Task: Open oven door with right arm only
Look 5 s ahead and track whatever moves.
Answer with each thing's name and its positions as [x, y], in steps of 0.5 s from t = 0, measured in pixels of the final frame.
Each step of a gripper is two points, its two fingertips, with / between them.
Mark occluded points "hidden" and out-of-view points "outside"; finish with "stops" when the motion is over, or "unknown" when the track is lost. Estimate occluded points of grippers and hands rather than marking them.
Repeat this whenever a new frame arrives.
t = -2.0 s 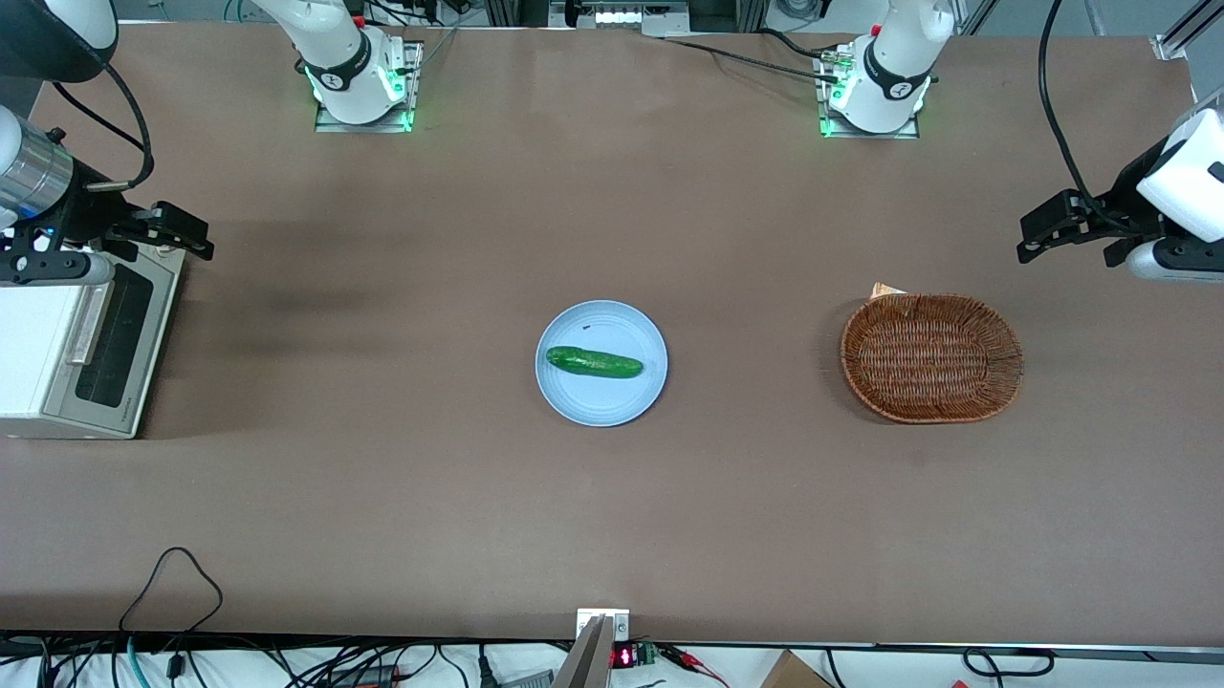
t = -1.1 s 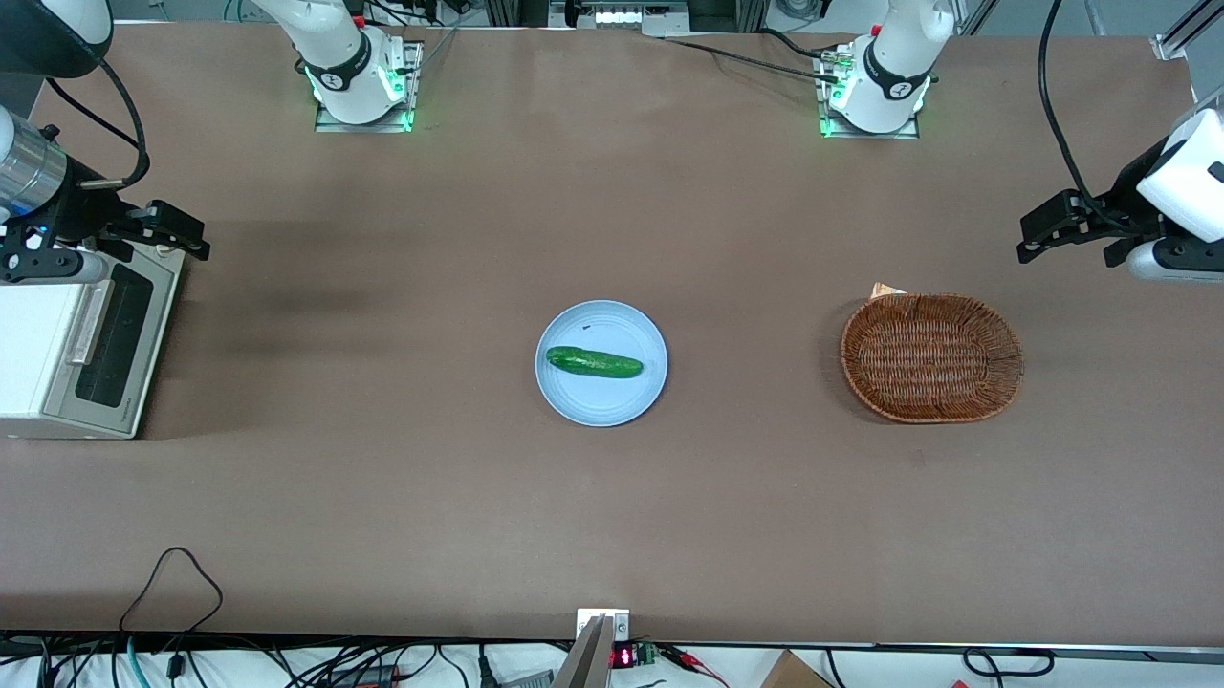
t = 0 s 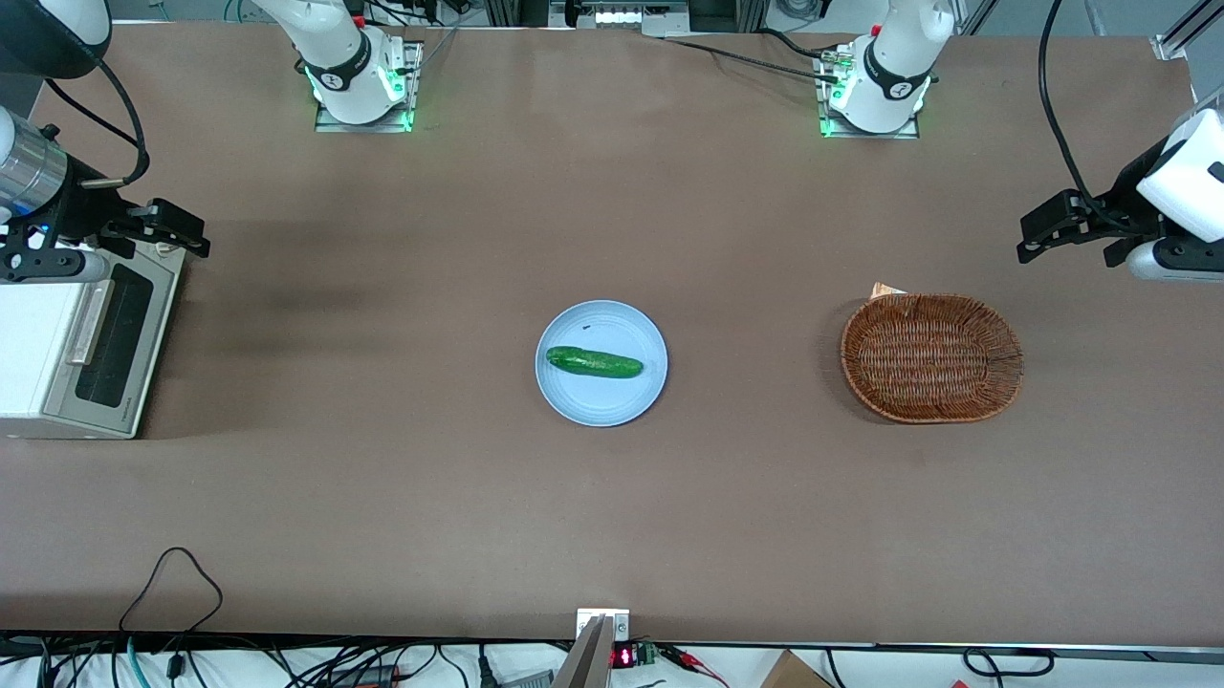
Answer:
left gripper: [207, 256]/[208, 243] [192, 246]/[194, 235] [176, 244]/[178, 232] [150, 239]/[153, 226] [117, 286]/[121, 275] [89, 323]/[92, 310] stops

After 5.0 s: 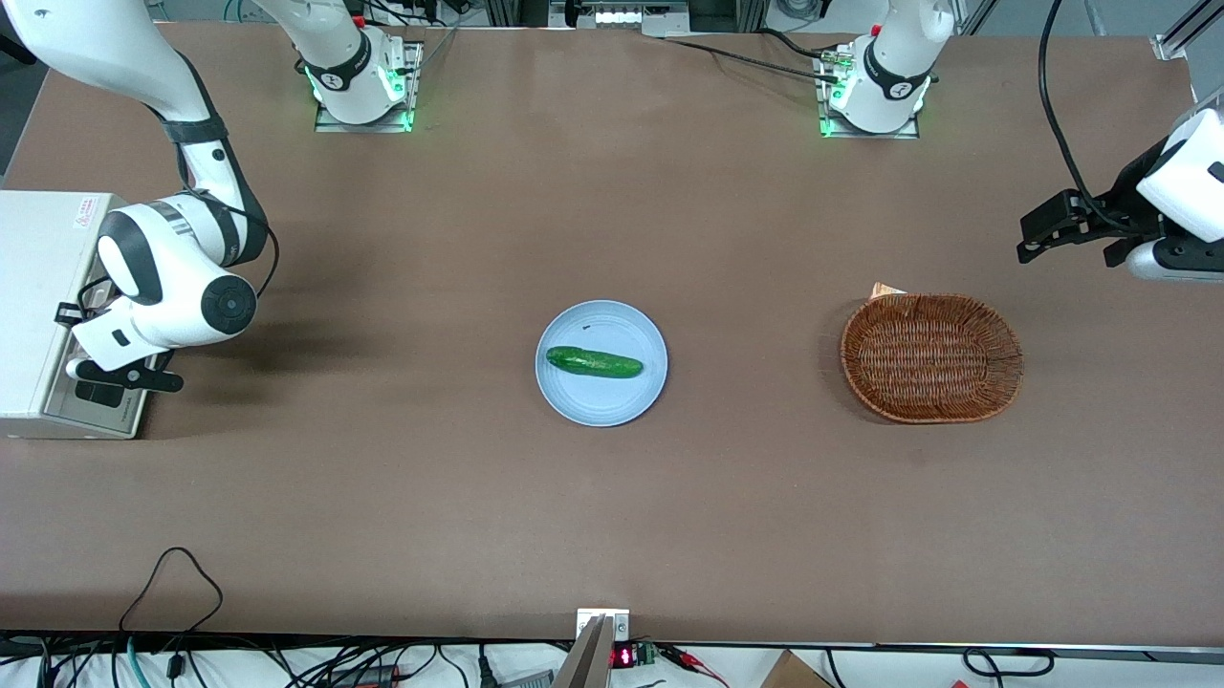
oven door with glass window: [111, 338] [123, 338] [142, 339] [157, 342] [173, 346] [184, 348] [188, 350] [192, 352] stops
left gripper: [90, 327]/[94, 313] [113, 329]/[117, 316] [148, 332]/[152, 319] [179, 338]/[182, 325] [207, 345]/[211, 332] [224, 352]/[228, 338] [232, 354]/[236, 340] [240, 356]/[243, 342] [244, 357]/[248, 343] [249, 357]/[252, 344] [262, 356]/[266, 342]

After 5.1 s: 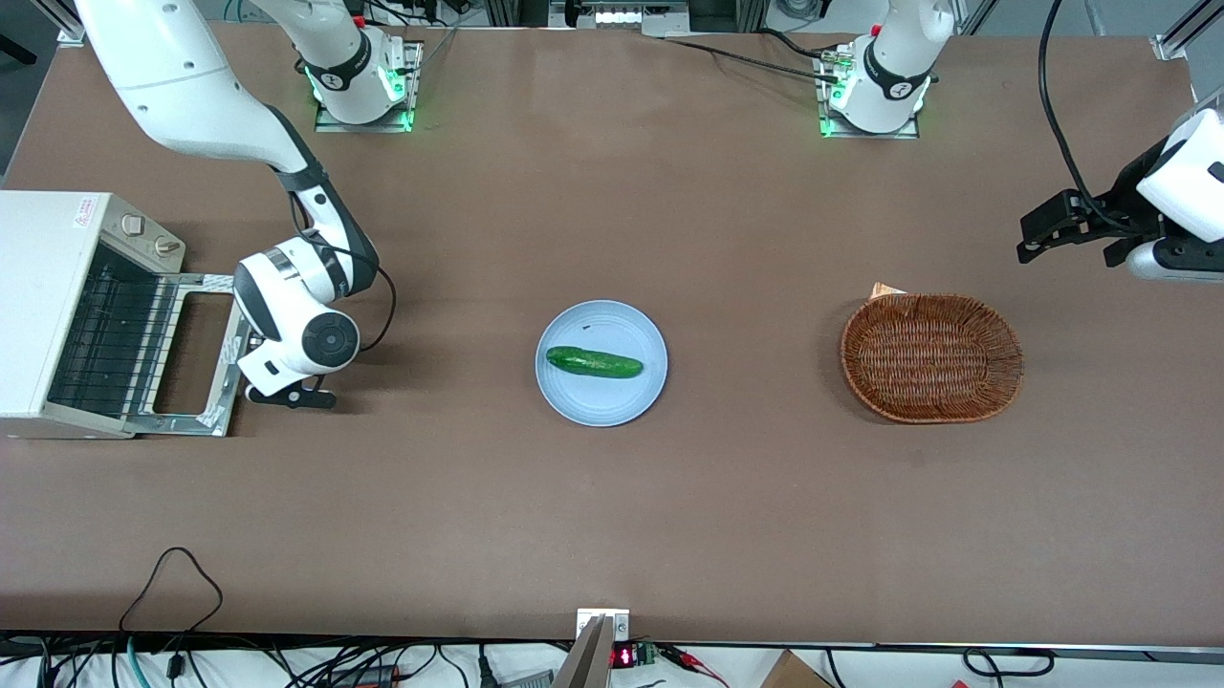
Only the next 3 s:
left gripper: [264, 355]/[268, 342] [283, 351]/[286, 337] [298, 346]/[300, 331] [265, 324]/[267, 311] [223, 291]/[224, 279] [229, 269]/[233, 256] [226, 257]/[230, 244]

